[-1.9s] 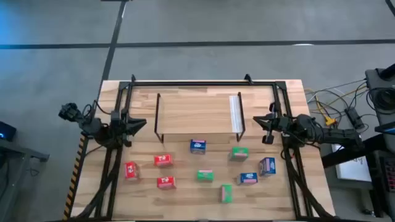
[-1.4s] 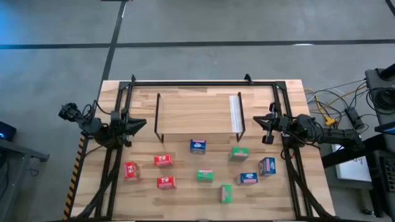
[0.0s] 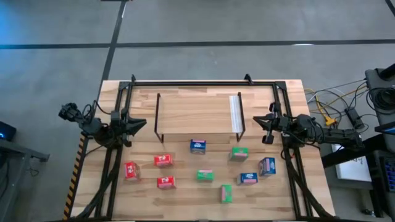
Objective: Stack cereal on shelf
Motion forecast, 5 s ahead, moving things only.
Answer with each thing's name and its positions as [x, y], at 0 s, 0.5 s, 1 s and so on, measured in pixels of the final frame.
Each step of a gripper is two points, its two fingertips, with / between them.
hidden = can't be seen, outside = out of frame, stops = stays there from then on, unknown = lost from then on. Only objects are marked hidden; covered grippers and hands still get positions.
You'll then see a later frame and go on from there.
robot's left gripper: [146, 121]/[147, 122] [146, 121]/[147, 122] [146, 120]/[146, 122] [136, 108]/[136, 109] [139, 111]/[139, 112] [159, 127]/[160, 129] [169, 163]/[170, 164] [162, 159]/[164, 163] [162, 152]/[165, 162] stops
robot's right gripper: [249, 120]/[249, 119] [249, 120]/[249, 119] [250, 119]/[250, 119] [256, 109]/[256, 109] [252, 104]/[252, 104] [251, 102]/[251, 102] [251, 102]/[251, 102] [250, 103]/[250, 103] stops

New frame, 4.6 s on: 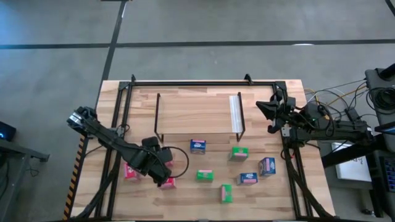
red cereal box: [163, 161] [163, 161] [163, 161] [163, 161] [163, 161] [163, 161] [164, 161] [164, 161] [167, 160] [172, 159] [182, 143]
robot's left gripper: [161, 153]/[164, 163] [162, 154]/[165, 163] [160, 152]/[163, 162] [161, 151]/[164, 162] [162, 150]/[165, 160] [162, 149]/[166, 164] [161, 152]/[164, 167] [161, 154]/[163, 167] [161, 157]/[162, 166] [165, 158]/[166, 166] [178, 142]/[178, 150]

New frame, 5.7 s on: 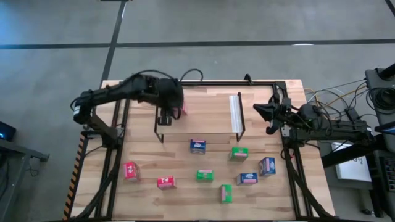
red cereal box: [179, 108] [171, 102] stops
robot's left gripper: [175, 103]/[175, 110] [169, 96]/[169, 103] [168, 94]/[168, 101] [168, 94]/[168, 101] [169, 92]/[169, 103] [169, 82]/[171, 94] [179, 98]/[182, 111] [179, 132]/[181, 145] [167, 128]/[169, 140] [155, 114]/[160, 125] [154, 114]/[159, 125]
robot's right gripper: [246, 108]/[247, 108] [245, 110]/[245, 110] [245, 110]/[245, 110] [245, 110]/[245, 110] [245, 110]/[245, 110] [246, 110]/[246, 110] [245, 113]/[245, 113] [244, 116]/[244, 116] [240, 126]/[240, 125] [233, 137]/[233, 137] [241, 146]/[241, 145]

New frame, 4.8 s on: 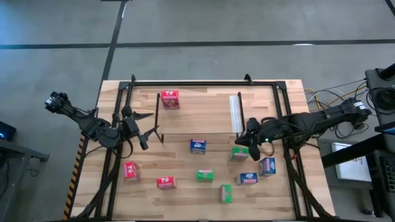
robot's right gripper: [235, 143]/[235, 143] [244, 146]/[244, 146] [244, 148]/[244, 147] [243, 155]/[243, 144] [243, 153]/[244, 142] [241, 150]/[245, 138] [242, 157]/[245, 142] [238, 156]/[240, 143] [238, 156]/[240, 145] [239, 155]/[240, 148] [237, 157]/[238, 149]

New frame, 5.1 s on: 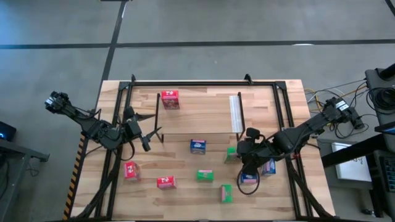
green cereal box: [235, 155] [225, 150] [221, 129] [217, 108] [210, 100] [202, 99] stops
robot's right gripper: [237, 156]/[237, 149] [230, 149]/[231, 142] [222, 123]/[223, 116] [217, 105]/[218, 98] [213, 98]/[214, 91] [204, 97]/[205, 91] [203, 97]/[204, 90] [203, 100]/[204, 89] [206, 106]/[207, 95] [208, 147]/[208, 135] [229, 178]/[229, 166]

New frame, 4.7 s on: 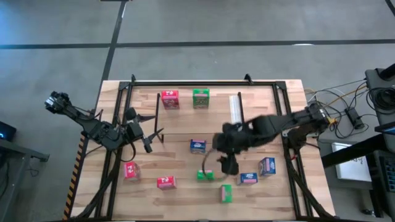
blue cereal box: [248, 179] hidden [248, 179] [248, 179] [248, 179] [245, 172] [239, 156] [233, 140] [229, 118] [227, 102] [225, 99]
robot's right gripper: [217, 161]/[218, 150] [234, 181]/[234, 169] [245, 180]/[245, 169] [248, 185]/[248, 171] [248, 187]/[248, 174] [248, 185]/[248, 176] [245, 184]/[245, 175] [232, 156]/[232, 147] [227, 117]/[228, 108] [225, 101]/[226, 94] [225, 99]/[225, 91]

